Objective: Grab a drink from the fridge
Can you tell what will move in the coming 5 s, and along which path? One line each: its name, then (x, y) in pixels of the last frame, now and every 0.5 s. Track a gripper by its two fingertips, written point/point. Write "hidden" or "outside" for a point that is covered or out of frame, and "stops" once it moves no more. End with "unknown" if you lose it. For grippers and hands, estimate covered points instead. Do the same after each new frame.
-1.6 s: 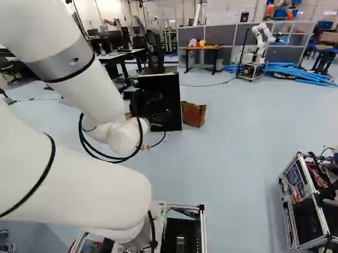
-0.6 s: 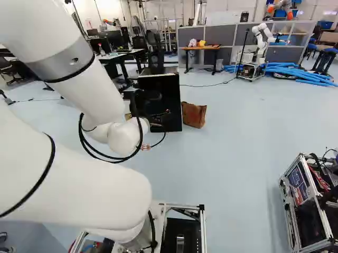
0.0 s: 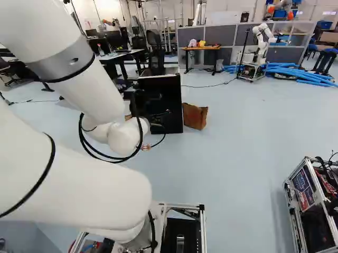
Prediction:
black mini fridge door: (162, 106) (163, 108) (164, 110) (164, 112) (164, 113) (164, 115) (167, 118) (169, 120) (173, 122) (176, 125) (179, 127)

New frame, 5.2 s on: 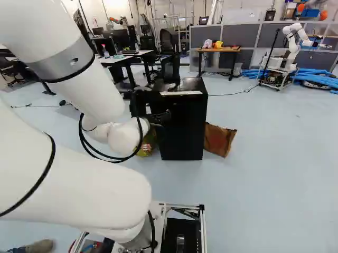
gripper: (146, 106)/(170, 111) (146, 106)/(170, 111) (146, 106)/(170, 111) (145, 105)/(169, 111) (144, 104)/(168, 109) (142, 102)/(165, 108) (139, 101)/(162, 106) (138, 101)/(160, 106) (137, 103)/(159, 108) stops

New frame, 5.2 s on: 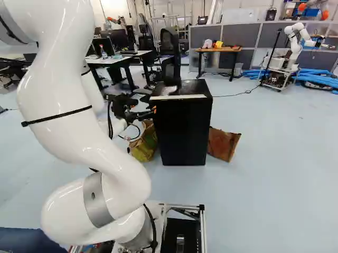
gripper: (136, 103)/(156, 108) (139, 103)/(157, 107) (143, 104)/(159, 109) (146, 102)/(160, 109) (147, 101)/(161, 108) (148, 100)/(161, 107) (149, 100)/(162, 107) (149, 100)/(162, 108) (149, 101)/(162, 108) (150, 102)/(163, 110) (153, 103)/(165, 113)

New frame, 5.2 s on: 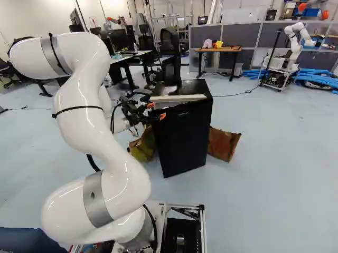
black mini fridge door: (183, 139) (183, 140) (184, 142) (185, 143) (186, 145) (189, 148) (192, 150) (196, 151) (198, 151) (200, 151) (204, 151)
gripper: (154, 104)/(166, 114) (156, 106)/(167, 117) (158, 110)/(168, 122) (160, 114)/(170, 128) (162, 119)/(171, 134) (169, 124)/(175, 141) (176, 129)/(179, 148) (184, 133)/(181, 153) (190, 132)/(185, 153) (197, 131)/(190, 153) (205, 132)/(194, 153)

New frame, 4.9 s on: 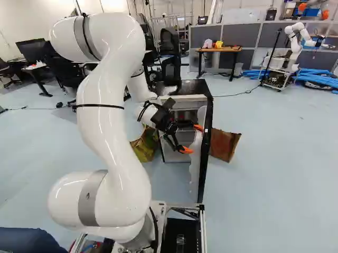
black mini fridge door: (203, 151) (208, 152) (213, 153) (219, 154) (225, 154) (231, 153) (237, 151) (239, 150) stops
gripper: (203, 131)/(194, 152) (210, 135)/(194, 155) (217, 136)/(198, 154) (226, 135)/(205, 152) (235, 134)/(211, 150) (244, 132)/(220, 148) (253, 129)/(230, 146) (257, 123)/(238, 142) (256, 118)/(243, 140) (249, 112)/(244, 135) (239, 107)/(242, 129)

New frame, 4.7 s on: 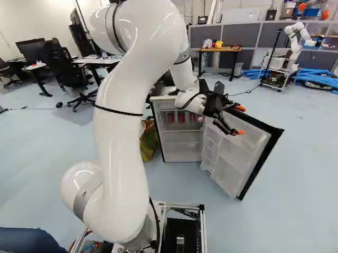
gripper: (246, 110)/(245, 133) (234, 105)/(240, 126) (219, 103)/(232, 120) (202, 102)/(220, 116) (184, 103)/(206, 112) (173, 107)/(194, 114) (164, 113)/(184, 117) (161, 119)/(181, 123) (161, 123)/(181, 127) (162, 126)/(182, 130) (164, 129)/(183, 133)

